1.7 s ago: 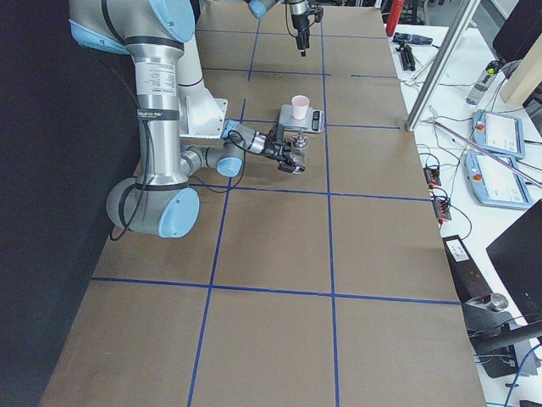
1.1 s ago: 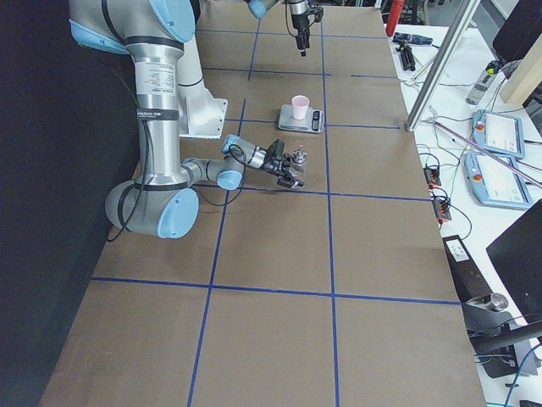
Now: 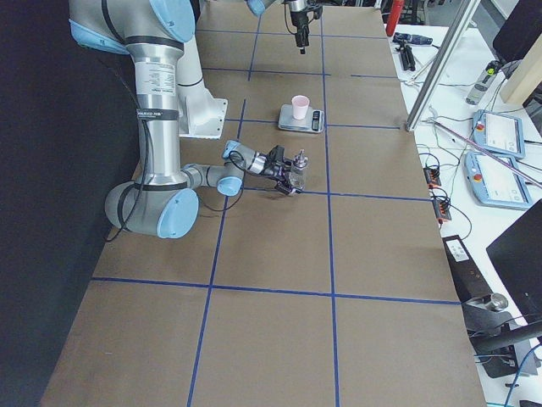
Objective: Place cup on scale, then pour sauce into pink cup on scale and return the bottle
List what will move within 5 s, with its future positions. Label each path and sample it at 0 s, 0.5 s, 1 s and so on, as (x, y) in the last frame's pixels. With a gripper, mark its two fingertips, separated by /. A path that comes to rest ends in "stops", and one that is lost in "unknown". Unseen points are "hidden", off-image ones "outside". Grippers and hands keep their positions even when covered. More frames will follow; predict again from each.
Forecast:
robot's left gripper: (308, 48)/(304, 55) (307, 47)/(304, 55) (307, 47)/(303, 55) (307, 47)/(303, 55) (308, 46)/(304, 54) (317, 31)/(312, 40) (325, 14)/(320, 22) (329, 0)/(325, 6) outside outside outside/(320, 1)
robot's right gripper: (304, 175)/(302, 192) (302, 171)/(300, 189) (291, 172)/(290, 189) (281, 172)/(280, 189) (270, 180)/(271, 198) (273, 201)/(275, 220) (296, 220)/(300, 243) (317, 230)/(326, 255) (306, 246)/(312, 275) (303, 250)/(308, 280) (303, 243)/(308, 271)

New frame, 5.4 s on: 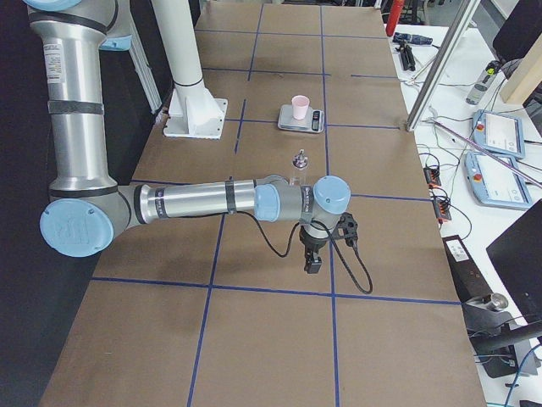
robot's right gripper: (304, 241)/(308, 269) (304, 240)/(308, 267) (304, 238)/(308, 265) (302, 238)/(306, 266) (303, 238)/(307, 266) (303, 239)/(307, 267) (311, 242)/(316, 270) (315, 243)/(320, 271) stops

